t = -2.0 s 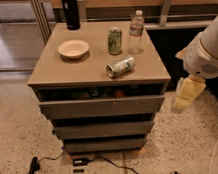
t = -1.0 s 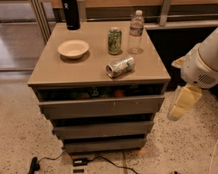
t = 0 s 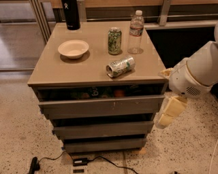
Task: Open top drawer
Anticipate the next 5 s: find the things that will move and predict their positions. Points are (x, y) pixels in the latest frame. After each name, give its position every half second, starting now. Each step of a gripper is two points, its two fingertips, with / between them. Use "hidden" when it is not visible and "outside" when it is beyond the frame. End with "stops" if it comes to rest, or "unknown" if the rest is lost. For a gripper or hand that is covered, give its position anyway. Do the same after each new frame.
robot gripper with yellow fingers: (159, 74)/(159, 127) (153, 79)/(152, 131) (146, 85)/(145, 136) (141, 89)/(140, 140) (141, 92)/(139, 140) (139, 95)/(137, 141) (136, 97)/(134, 141) (132, 95)/(130, 138) (129, 93)/(128, 135) (127, 92)/(127, 132) (127, 92)/(128, 128)

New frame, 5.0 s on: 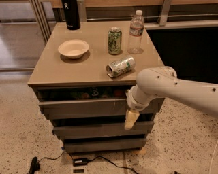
grey top drawer: (102, 104) (102, 104) (102, 104) (102, 106) (102, 108) (102, 110) (102, 114) (102, 114) stops
robot gripper with yellow fingers: (127, 92)/(128, 128) (128, 93)/(129, 129) (129, 94)/(129, 130) (131, 96)/(132, 134) (133, 99)/(135, 138) (134, 103)/(138, 142) (136, 108)/(142, 149) (137, 108)/(144, 148) (139, 107)/(149, 145) (141, 105)/(152, 144) (142, 113)/(149, 140)

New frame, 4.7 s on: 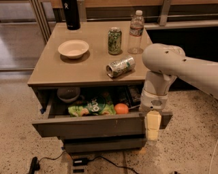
robot gripper with yellow fingers: (141, 105)/(152, 144) (142, 117)/(147, 138) (142, 124)/(145, 133) (143, 126)/(145, 129) (142, 123)/(144, 125) (141, 120)/(143, 122) (138, 117)/(140, 119) (136, 113)/(137, 115) (135, 111)/(137, 114) (135, 111)/(137, 113) (134, 110)/(136, 112)

